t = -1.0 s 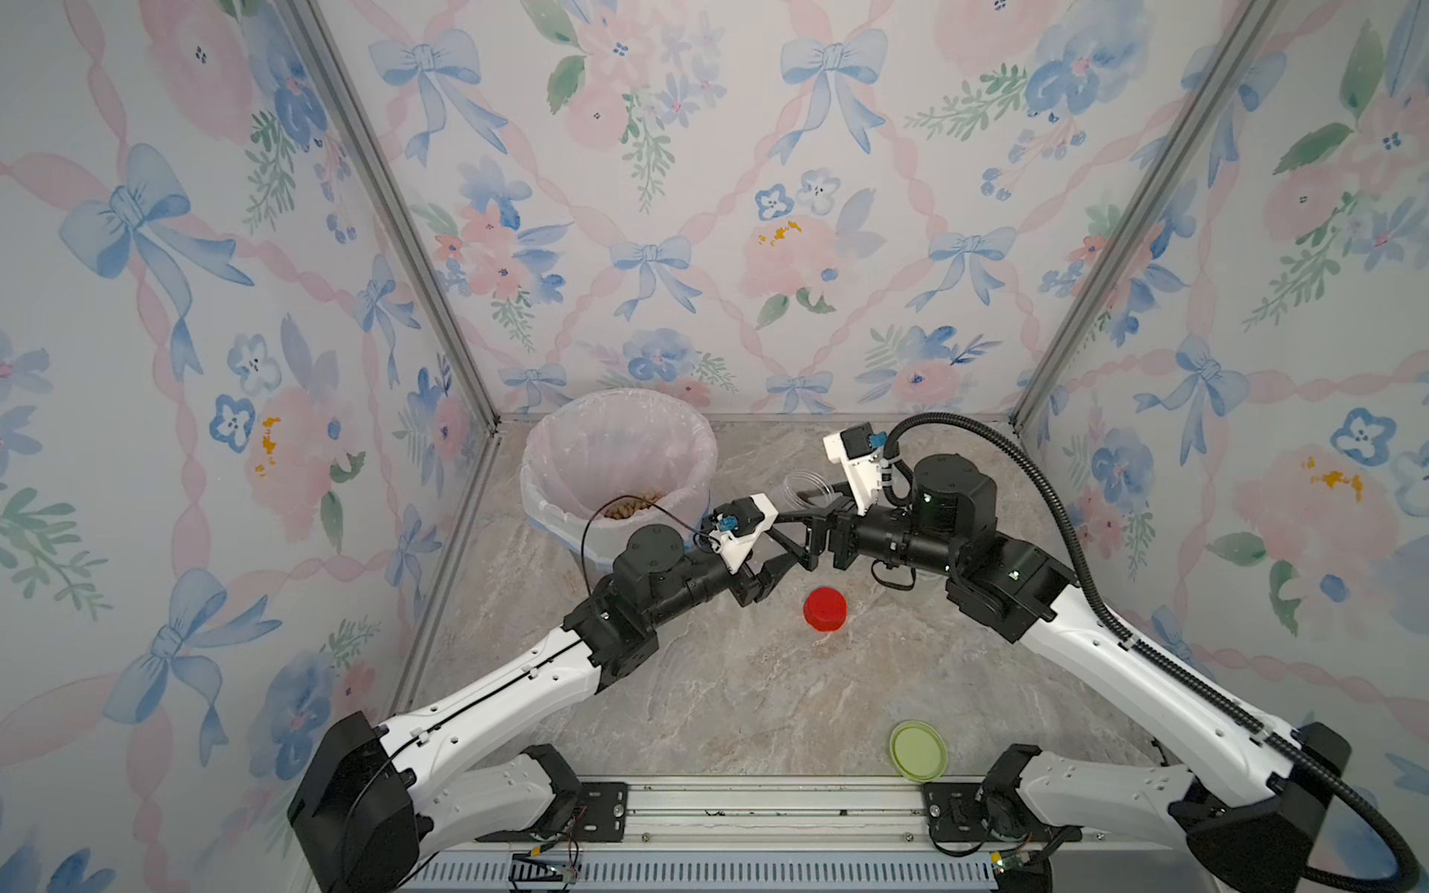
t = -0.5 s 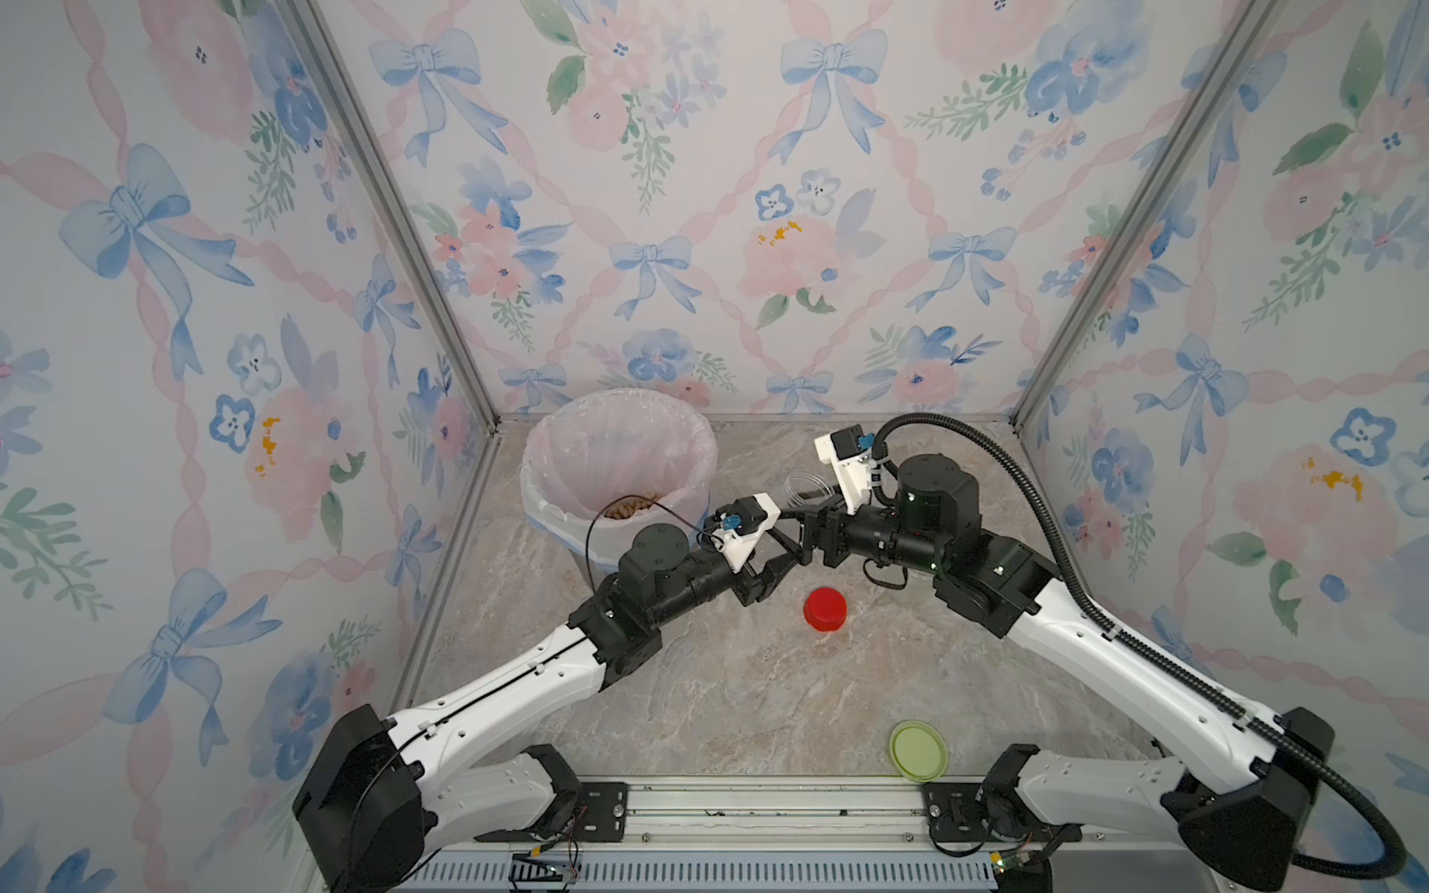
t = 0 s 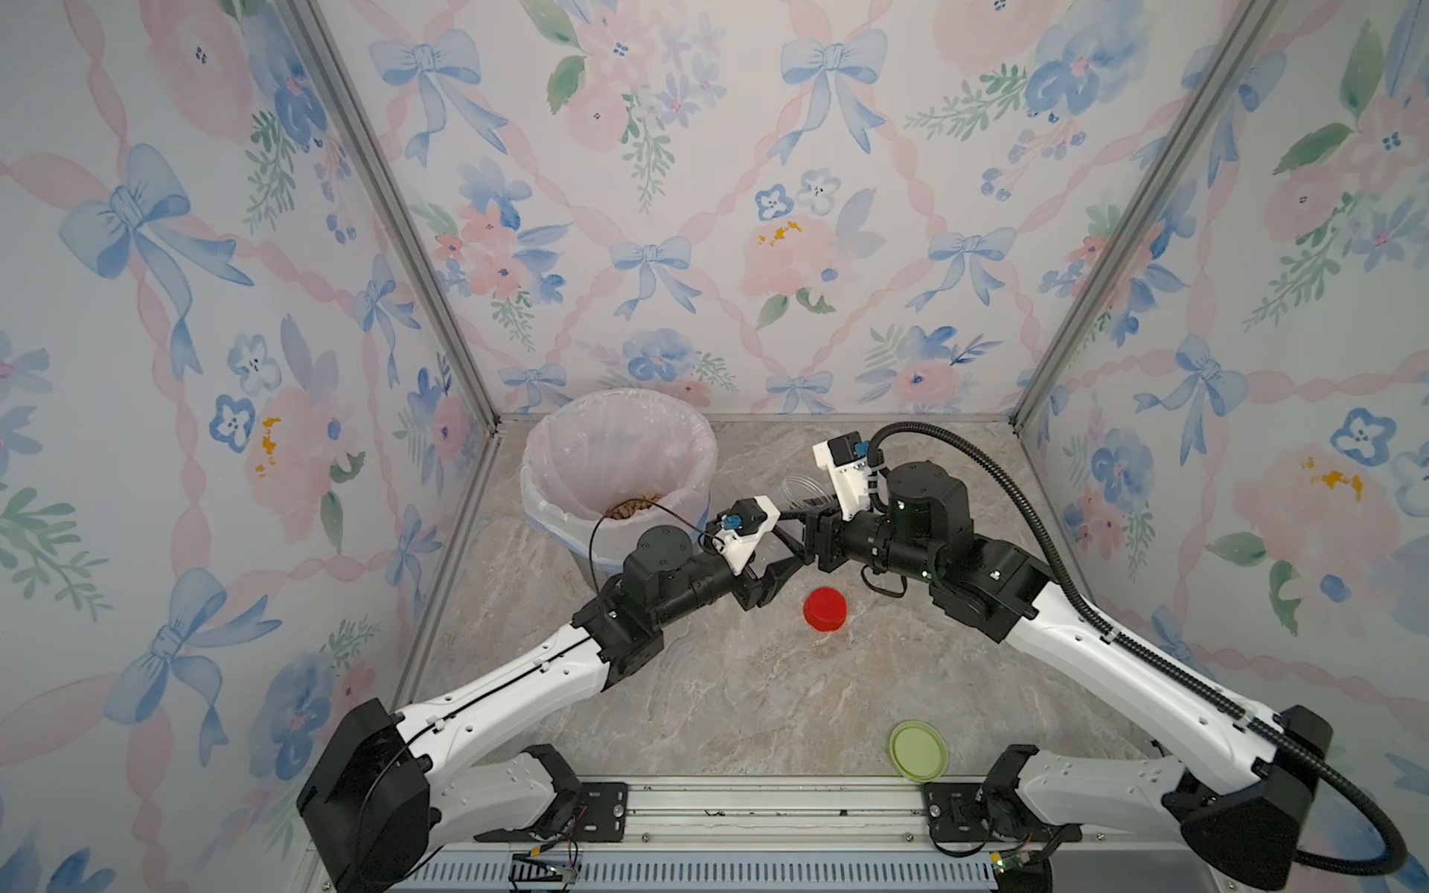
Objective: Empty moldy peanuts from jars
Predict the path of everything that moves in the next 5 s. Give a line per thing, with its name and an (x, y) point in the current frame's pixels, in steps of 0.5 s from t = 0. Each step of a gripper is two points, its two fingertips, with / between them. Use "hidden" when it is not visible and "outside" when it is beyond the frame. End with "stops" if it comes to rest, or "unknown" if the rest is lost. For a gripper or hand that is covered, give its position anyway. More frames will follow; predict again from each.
clear empty jar: (797, 540) (845, 542) (825, 557) (785, 553) (768, 547) stops
robot's left gripper: (778, 517)/(807, 556) (792, 547)/(822, 611) (751, 537)/(794, 594) (749, 562)/(789, 623) (754, 577)/(794, 639) (753, 580)/(793, 640) (751, 582)/(791, 642) (742, 578)/(785, 634) (721, 588)/(767, 636) (688, 580)/(738, 616) (659, 564)/(710, 587)
robot's right gripper: (770, 517)/(794, 507) (837, 522)/(868, 517) (818, 550)/(849, 542) (766, 541)/(795, 531) (752, 541)/(781, 530) (741, 542)/(783, 527) (738, 550)/(787, 531) (750, 535)/(801, 517) (777, 537)/(834, 518) (831, 574)/(886, 560) (872, 583)/(935, 576)

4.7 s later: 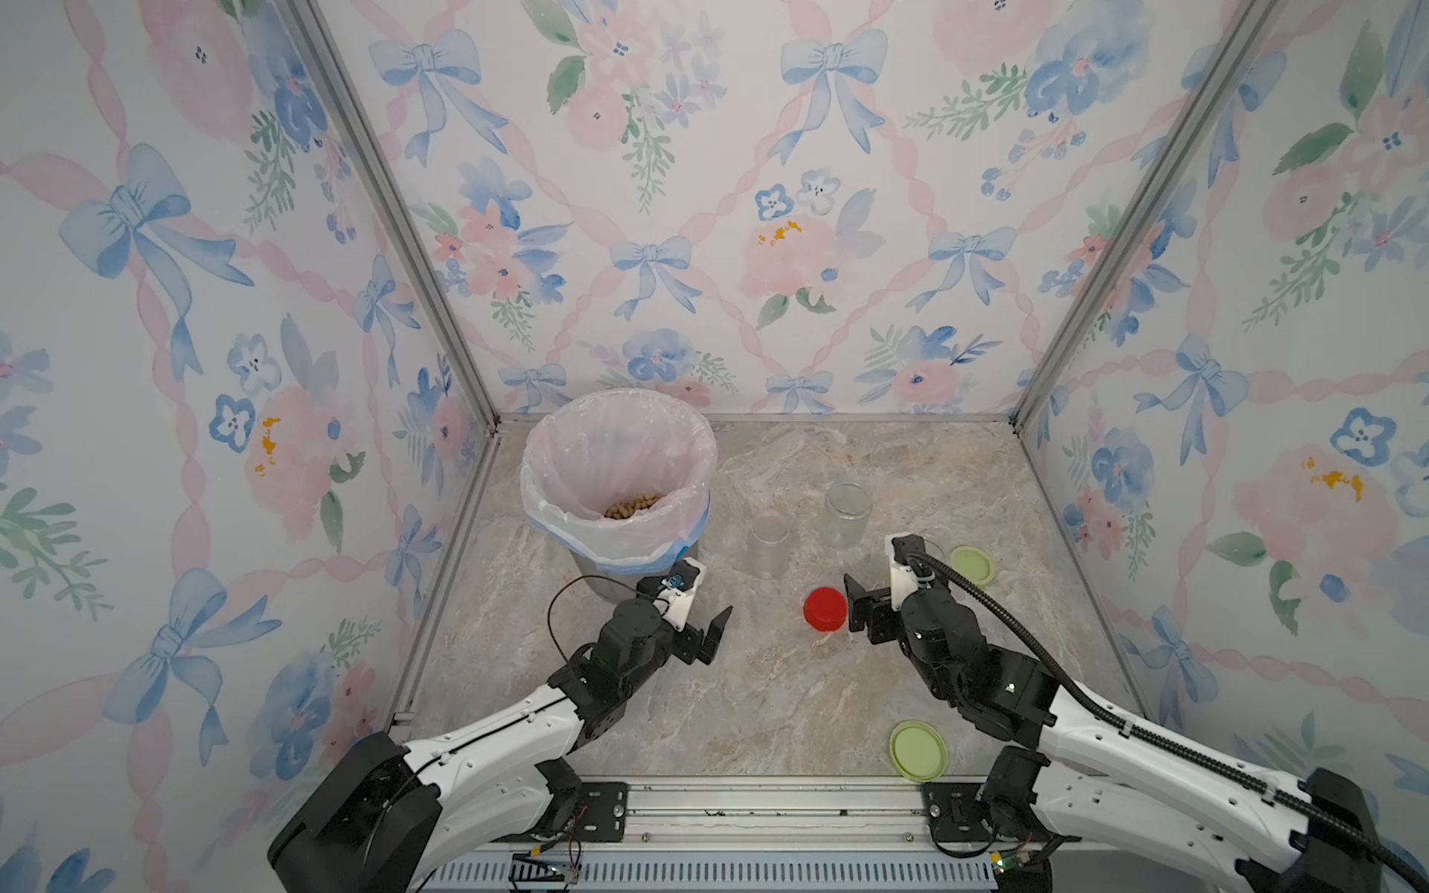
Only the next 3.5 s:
bin with plastic liner: (618, 491) (604, 474) (590, 457) stops
robot's left gripper: (679, 577)/(729, 609) (643, 557)/(695, 573) (575, 526)/(630, 526) (564, 533)/(621, 536) stops
robot's right gripper: (846, 578)/(904, 566) (879, 582)/(942, 576) (928, 575)/(995, 580) (962, 572)/(1028, 589) (967, 551)/(1026, 570) (932, 546)/(989, 554) (930, 533)/(987, 540) (930, 534)/(986, 541)

